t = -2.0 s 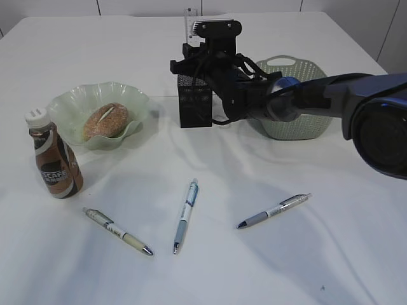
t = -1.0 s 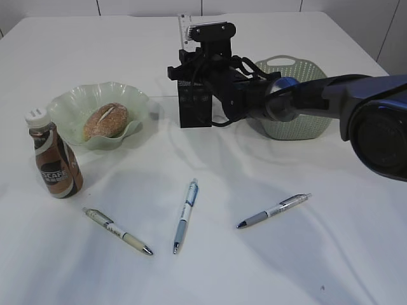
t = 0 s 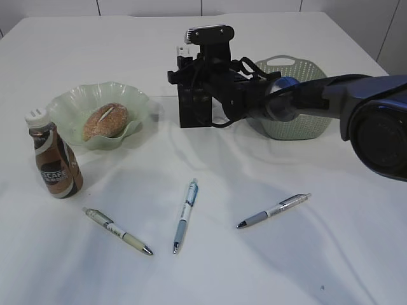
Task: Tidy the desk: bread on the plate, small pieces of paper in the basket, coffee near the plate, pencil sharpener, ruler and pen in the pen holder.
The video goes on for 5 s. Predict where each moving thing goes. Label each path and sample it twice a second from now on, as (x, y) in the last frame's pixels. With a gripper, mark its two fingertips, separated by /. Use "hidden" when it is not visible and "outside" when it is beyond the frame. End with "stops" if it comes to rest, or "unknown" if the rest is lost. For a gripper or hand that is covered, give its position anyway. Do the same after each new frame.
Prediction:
robot's right gripper: (182, 62)/(199, 59) (181, 64)/(199, 61) (179, 34)/(199, 31) (187, 24)/(209, 20) (206, 11)/(230, 7) (226, 37)/(252, 34) (214, 38)/(238, 41) (188, 95)/(218, 99) (181, 107)/(214, 114) (182, 149)/(213, 152) (175, 179)/(203, 185)

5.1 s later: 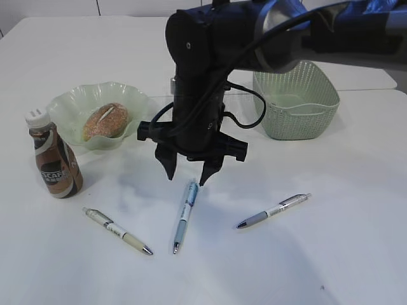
blue and white pen: (186, 216) (186, 216) (186, 216) (186, 216) (186, 216) (186, 216) (186, 216) (186, 216) (187, 217) (187, 203) (185, 145)
robot's right gripper: (171, 176)/(199, 182) (169, 182)/(195, 187) (171, 198)/(196, 202) (172, 202)/(197, 207) (173, 202)/(198, 206) (174, 201)/(199, 205) (176, 207)/(201, 210) (176, 207)/(201, 210) (178, 211)/(203, 215) (186, 213)/(194, 214) (176, 170)/(183, 170)

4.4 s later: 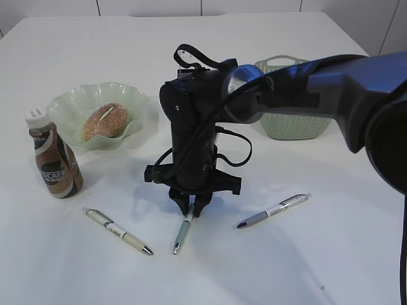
blue and white pen: (188, 219) (185, 161) (183, 104) (181, 69) (179, 34) (201, 1) hidden hidden (186, 30) (194, 38) (197, 44)
robot's right gripper: (185, 213)/(196, 214) (180, 191)/(187, 190) (170, 96)/(177, 95) (174, 61)/(180, 60) (172, 20)/(179, 19) outside outside outside (182, 16)/(187, 14) (193, 37)/(198, 35) (199, 44)/(204, 43)

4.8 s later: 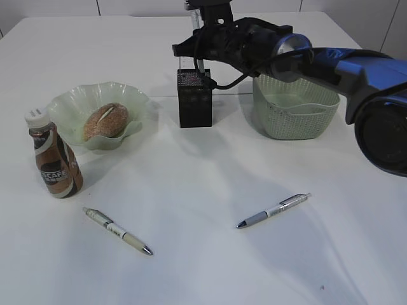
blue and white pen: (198, 42) (196, 47) (194, 51) (191, 56) (192, 88) (191, 91) (191, 91) (191, 91) hidden hidden hidden
robot's right gripper: (196, 40)/(201, 39) (191, 50)/(196, 49) (192, 59)/(197, 58) (189, 56)/(194, 55) (188, 58)/(199, 56) (194, 62)/(206, 59) (202, 45)/(214, 39) (226, 43)/(237, 36) (246, 47)/(258, 42) (223, 43)/(236, 40) (201, 50)/(215, 48)

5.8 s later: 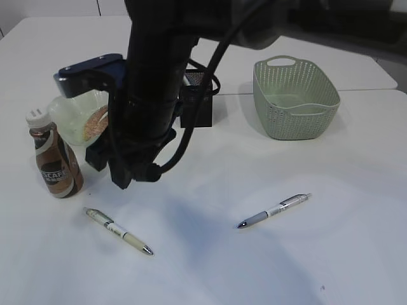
beige and white pen: (118, 231) (118, 231) (118, 231) (118, 231) (120, 231) (123, 231) (125, 231) (123, 217) (120, 198) (132, 160) (146, 117)
robot's right gripper: (118, 175)/(139, 160) (90, 204)/(109, 186) (88, 217)/(106, 199) (87, 226)/(105, 209) (87, 237)/(105, 219) (89, 240)/(106, 223) (111, 231)/(116, 225) (117, 230)/(121, 225) (104, 199)/(109, 194) (119, 157)/(124, 153) (133, 112)/(138, 108)

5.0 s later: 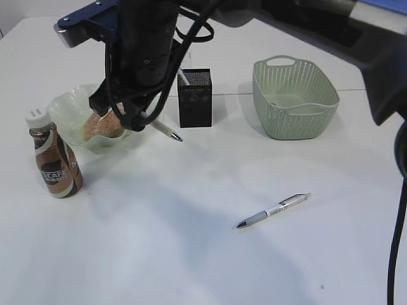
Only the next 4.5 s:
beige and white pen: (146, 117) (156, 45) (183, 8) (187, 20) (188, 24) (190, 25) (193, 23) (193, 18) (191, 23) (191, 27)
robot's right gripper: (133, 112)/(138, 108) (125, 47)/(132, 44) outside (166, 2)/outside outside (173, 5)/(179, 2) outside outside (188, 5)/(194, 3) (189, 19)/(194, 17)

